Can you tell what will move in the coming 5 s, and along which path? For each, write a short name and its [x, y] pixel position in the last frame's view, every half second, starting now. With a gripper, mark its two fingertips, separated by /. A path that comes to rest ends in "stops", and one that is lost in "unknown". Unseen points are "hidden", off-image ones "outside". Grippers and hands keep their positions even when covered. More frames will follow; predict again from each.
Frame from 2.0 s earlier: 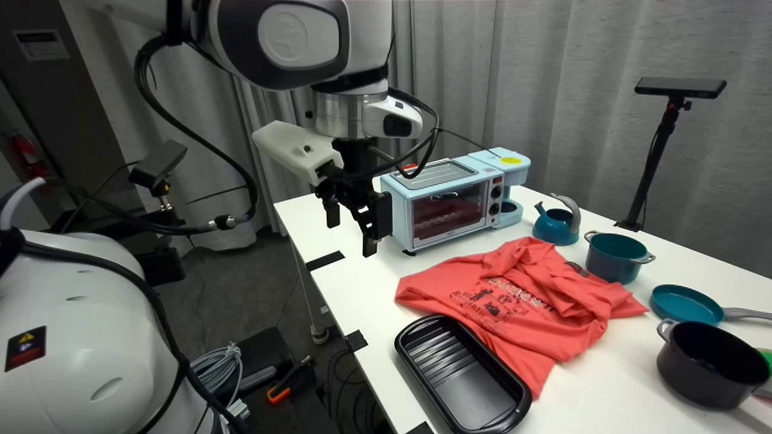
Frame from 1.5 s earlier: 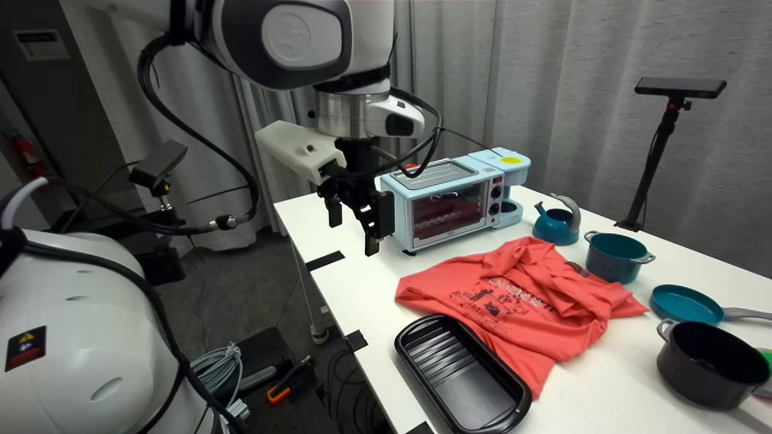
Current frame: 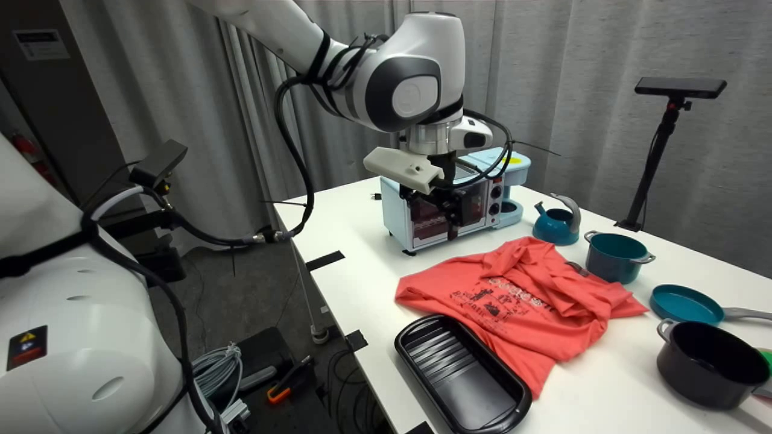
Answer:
gripper: [452, 237]/[418, 220] [452, 243]/[418, 226] [440, 264]/[409, 246] [440, 280]/[410, 263] [454, 287]/[424, 271] [457, 296]/[427, 279] [461, 298]/[431, 280] [459, 299]/[430, 281] [441, 306]/[413, 289] [435, 309]/[417, 299] [432, 306]/[430, 305]

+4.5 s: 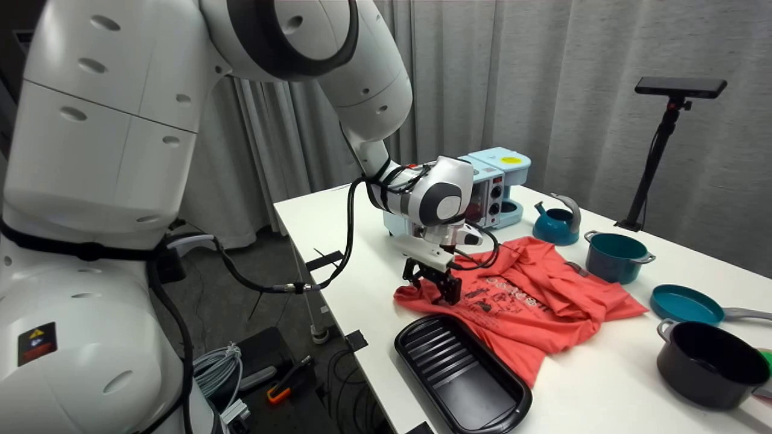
red printed T-shirt: [520, 299] [521, 299] [527, 295] [533, 289] [540, 274] stops
gripper: [435, 309]/[418, 300] [431, 305]/[431, 305] [449, 285]/[449, 285] [483, 238]/[483, 238] [511, 203]/[510, 203] [546, 204]/[527, 201] [534, 224]/[504, 216] [505, 261]/[477, 249] [496, 287]/[468, 274] [484, 286]/[471, 280] [466, 295]/[462, 293]

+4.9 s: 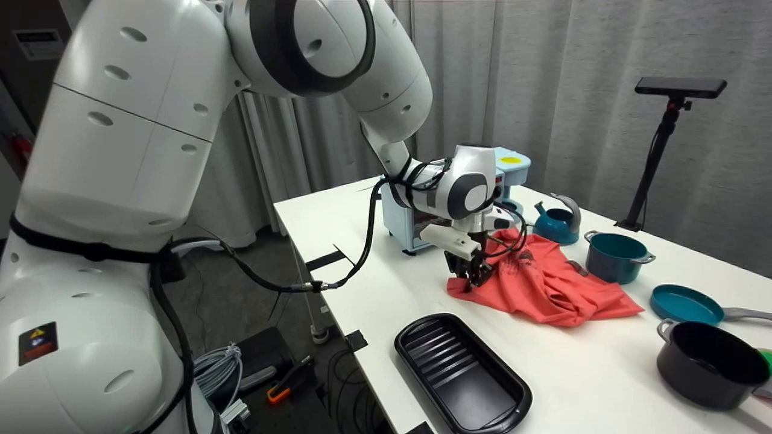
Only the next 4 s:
red printed T-shirt: [539, 280] [544, 280] [551, 277] [556, 270] [557, 272] [557, 275] stops
gripper: [469, 291]/[465, 289] [478, 284]/[475, 282] [522, 245]/[517, 244] [582, 231]/[577, 230] [618, 232]/[602, 228] [617, 225]/[587, 218] [587, 226]/[554, 216] [585, 218]/[544, 207] [581, 211]/[533, 197]

